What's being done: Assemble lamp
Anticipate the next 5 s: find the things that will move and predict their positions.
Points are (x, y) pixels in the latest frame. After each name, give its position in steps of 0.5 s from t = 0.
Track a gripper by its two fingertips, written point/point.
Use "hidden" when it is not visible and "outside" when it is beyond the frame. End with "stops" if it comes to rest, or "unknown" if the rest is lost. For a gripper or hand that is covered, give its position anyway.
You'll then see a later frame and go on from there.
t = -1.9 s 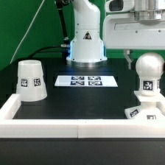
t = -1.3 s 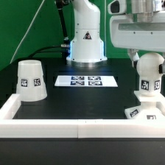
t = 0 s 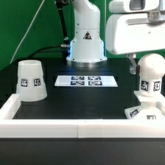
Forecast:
gripper: (138, 72)/outside (146, 73)/(160, 67) (150, 73)/(154, 67) (149, 73)/(152, 68) (142, 72)/(155, 68) (139, 72)/(162, 70) (137, 70)/(164, 70) (138, 70)/(164, 72) (142, 69)/(163, 73) (149, 69)/(159, 74) (149, 68)/(161, 75)

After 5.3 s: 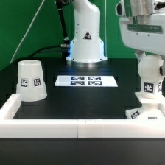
white lamp base: (149, 111) (149, 111) (149, 111) (149, 111) (149, 111) (149, 111) (149, 111) (149, 111) (149, 111) (148, 110) (146, 110)
gripper: (145, 68)/outside (140, 70)/outside (138, 71)/outside (138, 73)/outside (146, 73)/(163, 66) (152, 74)/(157, 67) (150, 73)/(155, 67) (144, 73)/(163, 68) (140, 71)/outside (137, 71)/outside (138, 70)/outside

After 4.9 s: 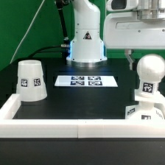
white lamp shade: (31, 81) (31, 81) (31, 81) (31, 81) (31, 81) (31, 81) (31, 81) (27, 81) (23, 81) stops
gripper: (138, 70)/outside (137, 68)/outside (131, 63)/(162, 63) (123, 64)/(153, 64) (90, 69)/(117, 69) (84, 70)/(111, 70) (45, 66)/(71, 67) (36, 61)/(62, 61) (30, 55)/(56, 55) (24, 64)/(49, 64) (28, 70)/(44, 70)

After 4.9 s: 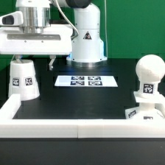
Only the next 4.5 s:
white lamp shade: (23, 81) (24, 78) (36, 75) (51, 64) (70, 52) (101, 35) (128, 23) (143, 45) (138, 61) (135, 74)
white lamp bulb: (150, 75) (150, 75) (150, 75) (150, 75) (150, 75) (150, 75) (149, 75) (146, 75) (140, 75) (135, 74)
white lamp base: (147, 111) (147, 111) (147, 111) (147, 111) (147, 111) (147, 111) (146, 111) (143, 111) (137, 110) (132, 109)
gripper: (26, 70)/(45, 70) (35, 70)/(36, 70) (49, 66)/(50, 66) (74, 47)/(75, 47) (75, 44)/(77, 44) (115, 20)/(117, 19) (150, 6)/(152, 6) (159, 31)/(161, 31) (154, 58)/(156, 58) (142, 53)/(152, 52)

